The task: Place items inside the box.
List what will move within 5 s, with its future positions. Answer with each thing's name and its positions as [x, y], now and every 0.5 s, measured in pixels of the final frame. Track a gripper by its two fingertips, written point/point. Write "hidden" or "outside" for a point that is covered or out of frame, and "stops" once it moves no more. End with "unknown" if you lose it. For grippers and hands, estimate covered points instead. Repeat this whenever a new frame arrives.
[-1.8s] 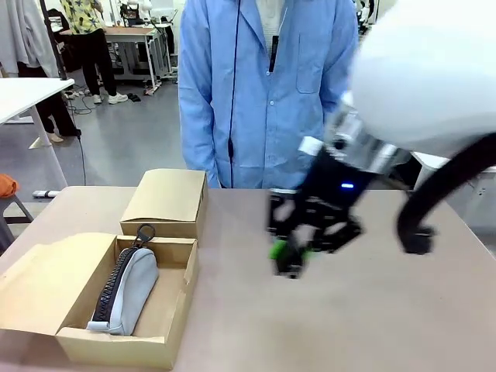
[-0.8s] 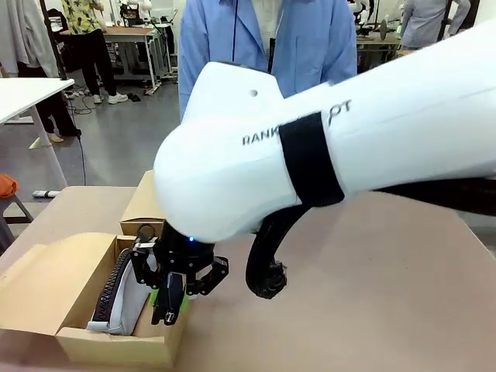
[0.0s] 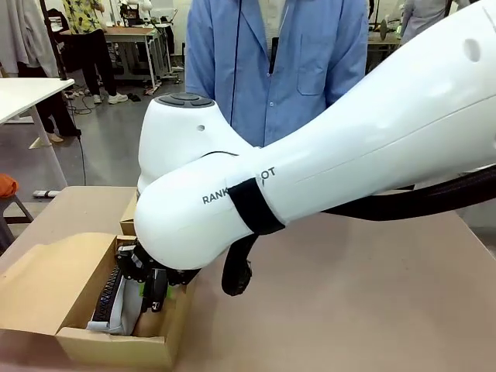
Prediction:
black stapler: [157, 288] [156, 301] [155, 313] [154, 319] stops
robot's right gripper: [174, 293]/[134, 288] [173, 291]/[128, 285] [181, 283]/[130, 277] [235, 243]/[194, 216] [288, 254]/[260, 217] [288, 254]/[260, 217] [306, 265]/[283, 225] [354, 233]/[340, 189] [451, 260]/[447, 212] [444, 259]/[439, 210] [444, 259]/[439, 210]

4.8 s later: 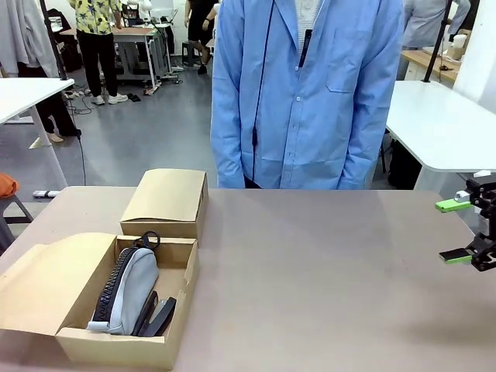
cardboard box with hinged lid: [106, 299] [106, 299] [106, 299] [106, 299] [106, 299] [106, 299] [106, 299] [106, 299] [104, 296] [102, 289] [101, 281]
robot's left gripper: outside outside outside/[4, 189] outside/[3, 189] [5, 216]/[13, 186] [14, 243]/[25, 216] [17, 269]/[33, 243] [21, 284]/[43, 258] [26, 289]/[54, 263] [25, 279]/[57, 251] [24, 267]/[57, 235]

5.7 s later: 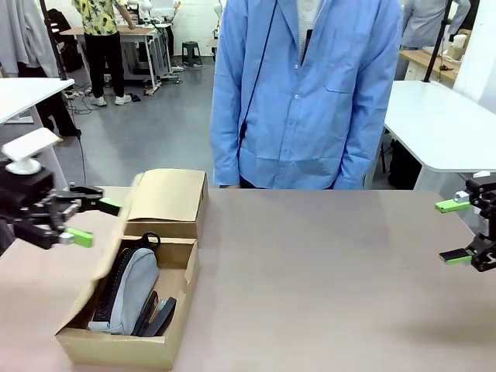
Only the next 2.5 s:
robot's left gripper: [92, 244]/[119, 214] [144, 271]/[160, 242] [148, 271]/[161, 243] [44, 258]/[83, 238] outside/[24, 251] outside/[21, 243]

